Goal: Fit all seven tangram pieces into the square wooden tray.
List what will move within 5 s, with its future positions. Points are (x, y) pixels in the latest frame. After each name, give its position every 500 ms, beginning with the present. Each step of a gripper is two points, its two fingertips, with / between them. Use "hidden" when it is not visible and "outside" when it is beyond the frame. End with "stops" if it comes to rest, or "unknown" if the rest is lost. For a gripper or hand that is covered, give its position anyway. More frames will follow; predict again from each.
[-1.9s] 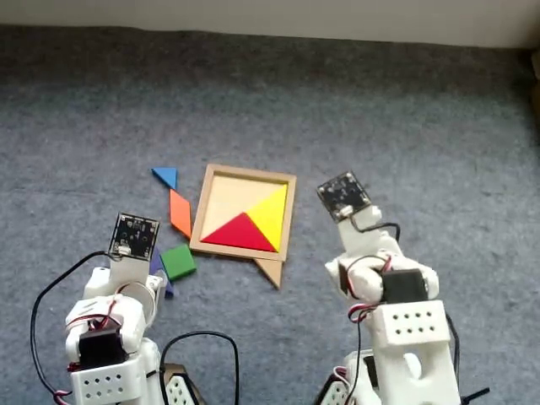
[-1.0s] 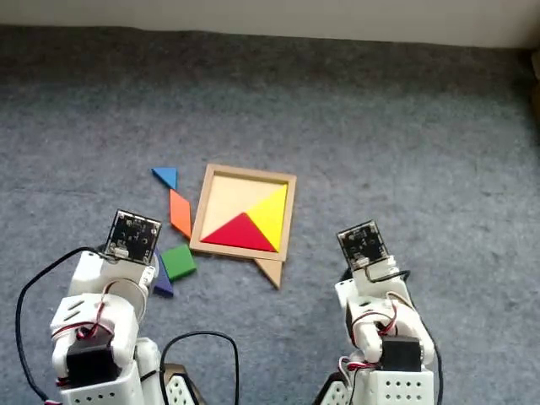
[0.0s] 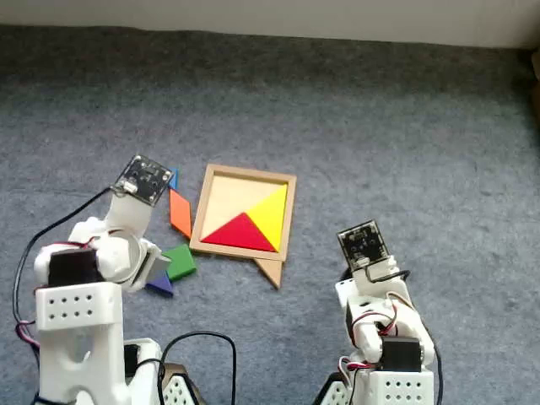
green square piece: (178, 262) (178, 262) (179, 262) (180, 261) (189, 248) (210, 217) (225, 196) (225, 202) (226, 206) (227, 204) (231, 202)
left gripper: (135, 250)/(170, 262) (149, 249)/(176, 271) (162, 248)/(182, 281) (170, 247)/(185, 282) (180, 234)/(194, 267) (201, 204)/(215, 236) (217, 182)/(233, 212) (220, 183)/(242, 211) (221, 186)/(243, 210) (221, 191)/(234, 206) (225, 195)/(232, 205)

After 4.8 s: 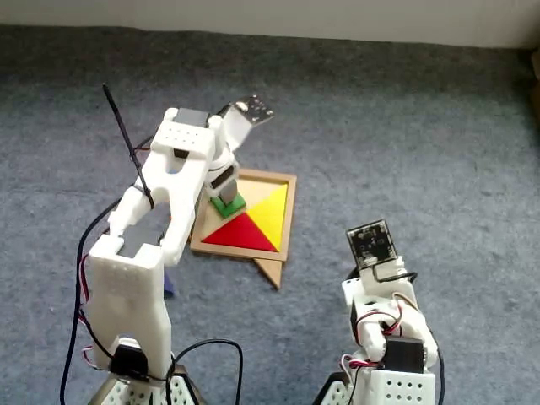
green square piece: (228, 202) (235, 201) (240, 199) stops
small tan triangle piece: (272, 270) (272, 270) (272, 270) (272, 270) (272, 270) (271, 272) (255, 282) hidden hidden hidden hidden
left gripper: (221, 194)/(229, 203) (230, 197)/(238, 207) (239, 204)/(248, 215) (247, 226)/(263, 237) (254, 248)/(278, 259) (258, 266)/(287, 279) (245, 278)/(269, 292) (238, 285)/(263, 299) (234, 287)/(271, 294) (233, 288)/(272, 294) (235, 289)/(265, 294)

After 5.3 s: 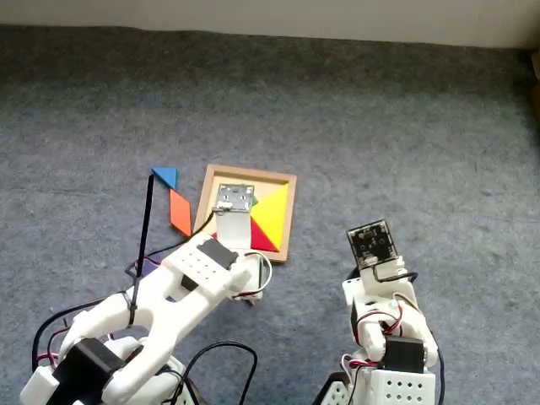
small tan triangle piece: (248, 289) (246, 286) hidden hidden hidden hidden hidden hidden hidden hidden (260, 187)
left gripper: (237, 289)/(257, 292) (238, 279)/(259, 281) (254, 243)/(274, 240) (257, 215)/(277, 208) (252, 197)/(272, 189) (252, 195)/(284, 183) (250, 194)/(288, 181) (252, 192)/(293, 177) (262, 196)/(304, 181) (268, 192)/(314, 176) (271, 180)/(319, 160)

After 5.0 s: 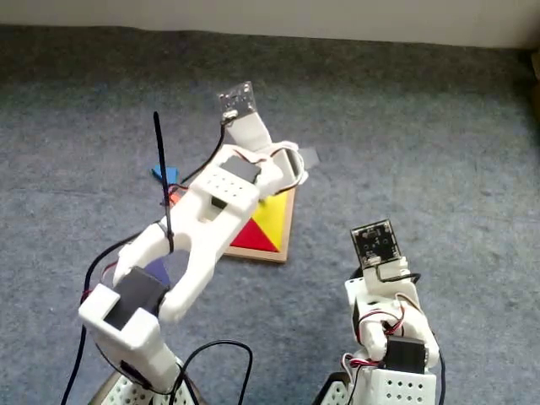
green square piece: hidden (240, 199) (240, 199) hidden hidden (235, 203) (230, 205) hidden hidden hidden hidden
small tan triangle piece: (260, 187) (260, 187) (260, 187) hidden hidden (248, 189) (244, 190) hidden hidden hidden hidden
left gripper: (271, 180)/(319, 160) (262, 175)/(310, 155) (252, 165)/(296, 145) (268, 181)/(309, 168) (264, 185)/(305, 172) (260, 180)/(301, 165) (247, 174)/(286, 157) (243, 177)/(283, 160) (250, 185)/(291, 172) (257, 193)/(299, 183) (258, 197)/(301, 188)

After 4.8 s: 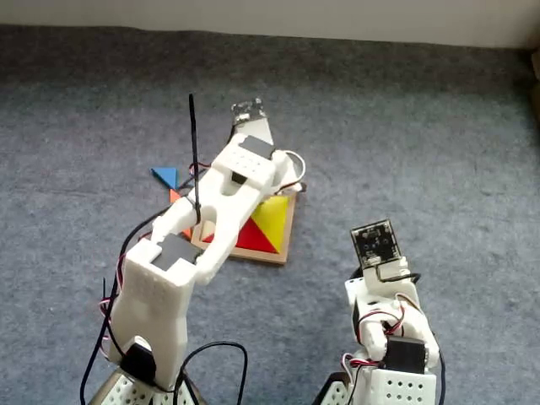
green square piece: hidden hidden (228, 207) (224, 209) (220, 212) (220, 212) (229, 206) (249, 199) (257, 195) stops
small tan triangle piece: hidden hidden (273, 186) (273, 186) (273, 186) (273, 186) (273, 186) (285, 185) (291, 185) stops
square wooden tray: (246, 213) (246, 213) (246, 213) (246, 213) (246, 213) (246, 213) (246, 213) (254, 212) (259, 210) stops
large red triangle piece: (242, 235) (242, 235) (242, 235) (242, 235) (242, 235) (242, 235) (242, 235) (248, 232) (252, 228) stops
large yellow triangle piece: (273, 217) (273, 217) (273, 217) (273, 217) (273, 217) (273, 217) (273, 217) (281, 218) (285, 217) stops
left gripper: (262, 197)/(305, 189) (249, 196)/(291, 186) (236, 195)/(277, 183) (246, 193)/(288, 181) (259, 194)/(303, 183) (214, 195)/(259, 180) (211, 204)/(253, 194) (234, 206)/(276, 197) (243, 205)/(287, 195) (245, 208)/(288, 200) (246, 208)/(289, 201)

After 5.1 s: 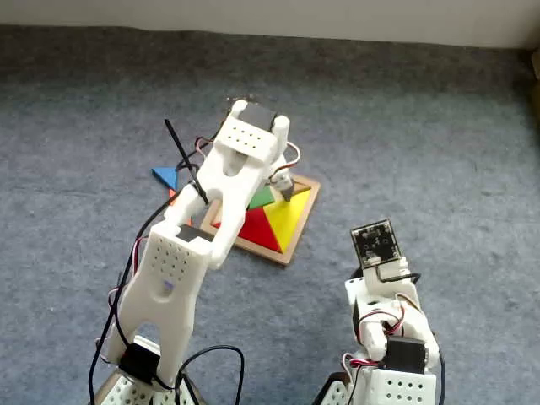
green square piece: (258, 195) (258, 195) (262, 193) (267, 192) stops
left gripper: (246, 208)/(289, 201) (217, 202)/(260, 192) (213, 210)/(255, 202) (235, 205)/(279, 200) (203, 196)/(248, 189) (135, 184)/(181, 173) (140, 184)/(183, 173) (148, 185)/(180, 174) (155, 185)/(181, 180) (151, 185)/(194, 186) (151, 185)/(190, 189)

